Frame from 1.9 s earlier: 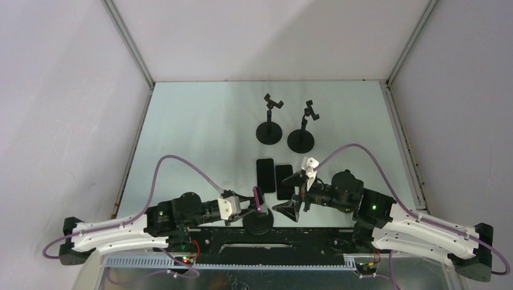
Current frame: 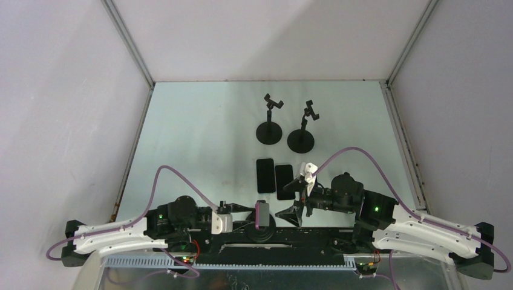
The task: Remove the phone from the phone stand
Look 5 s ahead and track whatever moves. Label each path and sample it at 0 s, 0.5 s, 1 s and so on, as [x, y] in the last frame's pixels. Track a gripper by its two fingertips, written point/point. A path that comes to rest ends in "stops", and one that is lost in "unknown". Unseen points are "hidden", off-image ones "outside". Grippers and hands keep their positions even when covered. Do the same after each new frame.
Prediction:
purple phone: [262, 215] [260, 205] [259, 199] stops
black phone stand with round base: [260, 226] [259, 220] stops
robot's left gripper: [258, 213]/[258, 220] [258, 205]/[259, 212] [256, 199]/[258, 205] [256, 198]/[258, 204] [256, 198]/[258, 204] [256, 198]/[258, 204] [256, 199]/[258, 205] [257, 201]/[259, 207] [258, 202]/[260, 207] [256, 197]/[260, 214] [255, 195]/[261, 216]
robot's right gripper: [275, 214]/[283, 189] [275, 212]/[284, 187] [276, 208]/[287, 184] [276, 214]/[284, 189] [275, 222]/[281, 196] [272, 226]/[276, 200] [266, 222]/[270, 203] [264, 220]/[267, 205] [265, 215]/[266, 210] stops

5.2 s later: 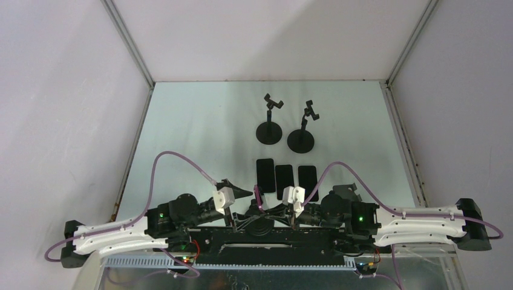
robot's left gripper: [254, 195]/[260, 216] [252, 194]/[259, 217] [256, 203]/[257, 230] [246, 194]/[252, 218] [249, 196]/[257, 216] [255, 199]/[262, 220] [256, 197]/[264, 217] [257, 198]/[263, 211] stops

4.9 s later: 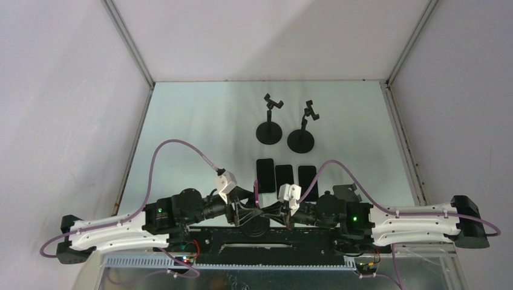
purple phone: [256, 194] [256, 196] [257, 197] [259, 197] [265, 199] [266, 198] [261, 194] [259, 194] [259, 196] stops
robot's left gripper: [256, 197]/[262, 209] [256, 193]/[265, 212] [257, 195]/[265, 213] [257, 196]/[264, 213] [262, 203]/[262, 203] [259, 201]/[259, 201] [252, 193]/[252, 193] [254, 190]/[254, 190] [254, 188]/[258, 192] [243, 184]/[254, 200] [228, 178]/[239, 197]
robot's right gripper: [260, 212]/[260, 212] [258, 215]/[259, 214] [259, 215]/[259, 214] [259, 215]/[259, 214] [260, 215]/[260, 215] [263, 214]/[263, 213] [264, 212]/[277, 187] [258, 209]/[274, 188] [258, 205]/[274, 184] [260, 206]/[277, 185] [245, 197]/[269, 181]

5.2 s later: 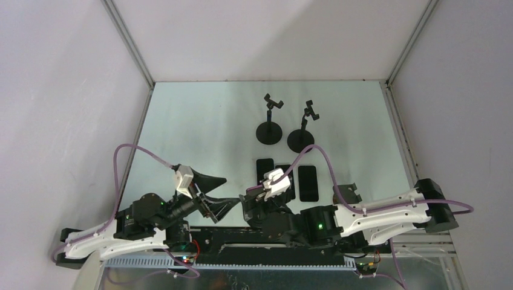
purple phone: [257, 199] [258, 198] [258, 198] [264, 200] [268, 207] [272, 213] [270, 215] [268, 216] [266, 214] [265, 210] [265, 206]
black phone stand with round base: [259, 211] [259, 211] [258, 209] [259, 211] [264, 220] [268, 228] [268, 228] [266, 228] [263, 226] [260, 224] [258, 223]
robot's left gripper: [227, 180]/[239, 198] [224, 179]/[236, 197] [221, 180]/[234, 197] [225, 182]/[237, 203] [254, 196]/[259, 221] [266, 212]/[266, 234] [267, 212]/[269, 230] [266, 207]/[269, 226] [265, 211]/[267, 224] [264, 212]/[265, 219] [262, 208]/[264, 215]
robot's right gripper: [241, 194]/[267, 182] [247, 191]/[269, 184] [239, 202]/[257, 186] [267, 212]/[269, 189] [275, 227]/[266, 204] [271, 227]/[263, 204] [269, 229]/[260, 207] [267, 231]/[258, 208] [265, 230]/[256, 207] [261, 226]/[256, 202] [257, 225]/[257, 195]

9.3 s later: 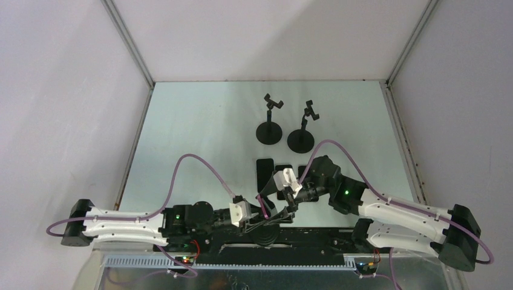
robot's left gripper: [269, 214]/[270, 221] [269, 212]/[270, 218] [269, 210]/[271, 217] [270, 211]/[272, 218] [269, 212]/[271, 218] [269, 213]/[271, 219] [268, 219]/[269, 224] [265, 220]/[266, 224] [262, 223]/[263, 225] [261, 220]/[261, 222] [260, 218]/[261, 220]
robot's right gripper: [262, 220]/[255, 198] [259, 218]/[249, 197] [259, 215]/[247, 196] [259, 213]/[248, 196] [257, 213]/[246, 196] [258, 212]/[247, 195] [260, 205]/[249, 188] [260, 207]/[251, 190] [257, 207]/[251, 192] [256, 197]/[258, 189] [264, 191]/[264, 191]

